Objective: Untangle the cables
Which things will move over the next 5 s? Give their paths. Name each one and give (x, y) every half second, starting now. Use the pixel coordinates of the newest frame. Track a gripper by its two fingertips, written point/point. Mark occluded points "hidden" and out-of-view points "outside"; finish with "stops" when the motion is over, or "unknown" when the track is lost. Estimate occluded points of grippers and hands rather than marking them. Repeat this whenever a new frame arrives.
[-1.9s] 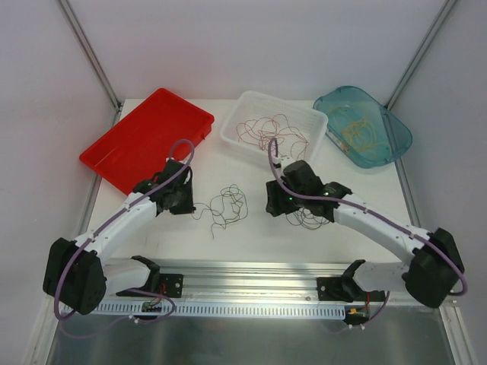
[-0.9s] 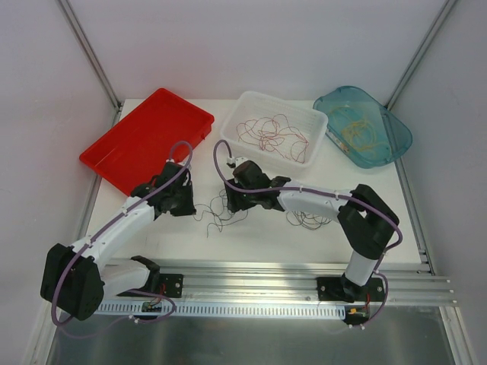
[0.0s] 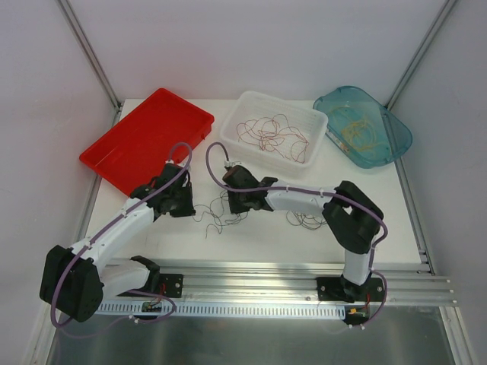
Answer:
thin dark brown cable: (223, 210) (243, 179) (263, 163) (261, 154) (250, 177) (245, 186) (239, 193) (233, 195) (233, 190) (232, 192) (228, 187)
robot's left gripper: (193, 212)/(194, 212) (173, 203)/(174, 203) (146, 174)/(147, 173) (115, 147)/(117, 147) (162, 170)/(162, 170) (167, 179)/(176, 176) (175, 175)/(197, 175) (214, 193)/(232, 203) (228, 189)/(249, 204) (233, 190)/(243, 194) (232, 188)/(233, 188)
robot's right gripper: (232, 209)/(232, 209) (329, 148)/(329, 148) (377, 161)/(377, 161) (370, 158)/(370, 158) (334, 156)/(334, 156) (301, 153)/(301, 153) (263, 161)/(263, 161) (249, 151)/(249, 151) (241, 149)/(241, 149) (242, 155)/(242, 155) (267, 153)/(267, 153)

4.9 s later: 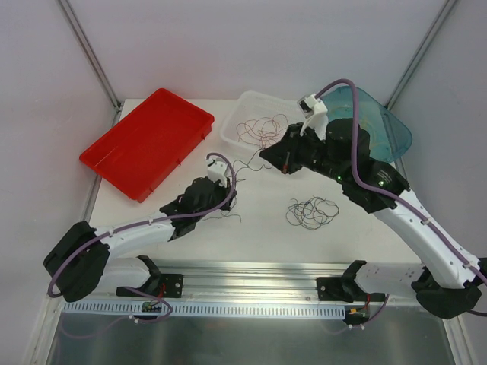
thin dark brown cable: (231, 192) (222, 175) (187, 129) (156, 138) (152, 152) (151, 154) (155, 155) (181, 157) (193, 158) stops
robot's left gripper: (235, 190)/(236, 191) (223, 175)/(224, 175) (177, 110)/(178, 110) (146, 99)/(147, 99) (137, 150)/(158, 151) (117, 147)/(144, 145) (135, 161)/(161, 161) (177, 167)/(200, 175) (181, 177)/(203, 186) stops
robot's right gripper: (262, 152)/(262, 152) (267, 169)/(281, 164) (296, 191)/(318, 181) (301, 203)/(325, 192) (303, 207)/(327, 196) (307, 210)/(331, 199) (261, 198)/(277, 184) (216, 166)/(227, 152) (208, 169)/(218, 156) (207, 169)/(211, 163) (207, 169)/(207, 169)

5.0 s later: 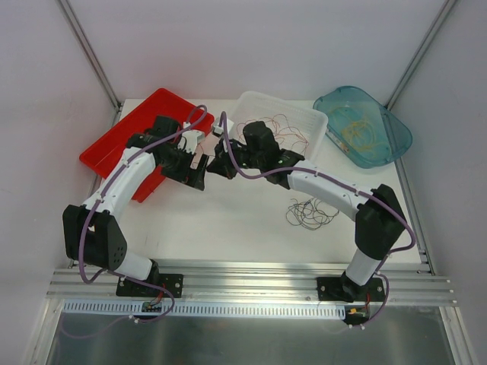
thin dark brown cable: (193, 158) (197, 159) (197, 161) (195, 163) (194, 163) (194, 163) (194, 164) (193, 171) (192, 177) (192, 182) (192, 181)
robot's left gripper: (183, 180)/(204, 188) (183, 187)/(204, 196) (182, 188)/(204, 196) (182, 187)/(204, 195) (181, 189)/(203, 197) (180, 190)/(203, 197) (179, 189)/(202, 197) (181, 188)/(203, 197) (181, 185)/(206, 189) (178, 197)/(204, 186) (183, 196)/(203, 180)
robot's right gripper: (207, 168)/(207, 168) (215, 151)/(215, 151) (211, 174)/(220, 160) (203, 177)/(218, 155) (197, 171)/(214, 149) (198, 170)/(215, 148) (199, 169)/(218, 148) (222, 149)/(246, 136) (240, 160)/(264, 148) (288, 179)/(315, 167) (320, 196)/(350, 187)

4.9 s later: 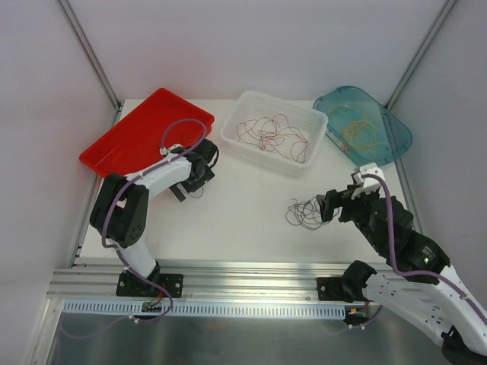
thin dark brown cable: (192, 182) (192, 180) (188, 173) (164, 146) (151, 152) (148, 155) stops
thin black cable: (312, 213) (312, 213) (312, 213) (312, 213) (312, 213) (312, 213) (312, 213) (312, 213) (287, 216) (260, 220) (251, 221)
robot's left gripper: (182, 197)/(203, 182) (185, 193)/(197, 183) (188, 185)/(189, 185) (159, 124)/(161, 123) (134, 151)/(145, 145) (120, 149)/(146, 136) (138, 179)/(164, 168) (157, 192)/(180, 186) (171, 196)/(193, 194) (206, 212)/(226, 216) (234, 220)/(250, 223)
robot's right gripper: (318, 195)/(347, 186) (324, 201)/(354, 191) (324, 201)/(354, 191) (324, 201)/(354, 192) (322, 202)/(352, 192) (314, 204)/(343, 197) (317, 208)/(343, 212) (316, 217)/(329, 222) (299, 223)/(299, 223) (269, 215)/(269, 215) (266, 217)/(266, 217)

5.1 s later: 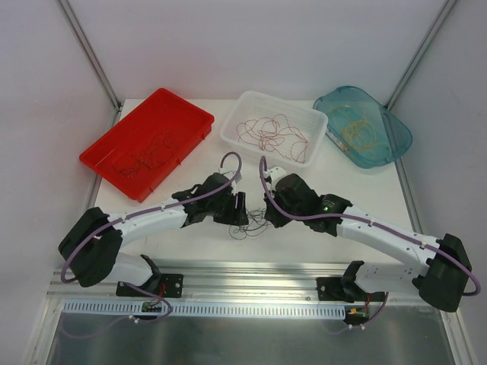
thin black cable: (250, 221) (248, 209) (273, 207) (299, 204) (297, 210) (272, 226) (273, 227) (269, 224) stops
robot's left gripper: (236, 220)/(248, 222) (233, 208)/(234, 208) (196, 197)/(199, 196) (183, 207)/(185, 207) (206, 207)/(229, 210) (244, 207)/(255, 227) (261, 227)/(265, 248) (262, 236)/(263, 237) (250, 229)/(251, 231) (252, 239)/(254, 243) (255, 241)/(258, 247)
robot's right gripper: (266, 216)/(266, 216) (281, 210)/(281, 210) (325, 190)/(325, 190) (334, 183)/(334, 183) (318, 179)/(318, 179) (302, 187)/(302, 187) (301, 188)/(301, 188) (310, 186)/(310, 186) (329, 185)/(329, 185) (311, 193)/(311, 193) (307, 192)/(307, 192)

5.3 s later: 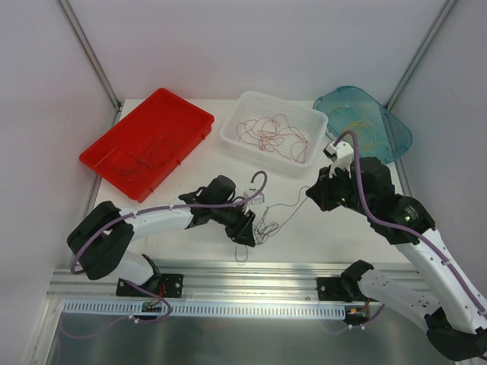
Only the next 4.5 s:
thin black cable: (266, 227) (263, 214) (269, 202) (284, 192) (289, 187) (289, 185) (274, 196) (258, 210) (256, 215) (256, 215)
robot's left gripper: (253, 239)/(256, 243) (244, 229)/(244, 230) (196, 202)/(197, 202) (165, 198)/(166, 197) (156, 198)/(156, 198) (124, 176)/(125, 176) (96, 143)/(97, 142) (169, 205)/(172, 204) (186, 200)/(207, 200) (223, 195)/(241, 196)
robot's right gripper: (308, 191)/(308, 191) (317, 190)/(317, 190) (349, 183)/(349, 183) (384, 161)/(384, 161) (419, 163)/(419, 163) (412, 175)/(412, 175) (369, 194)/(369, 194) (325, 215)/(325, 215) (315, 213)/(315, 213) (311, 214)/(311, 214)

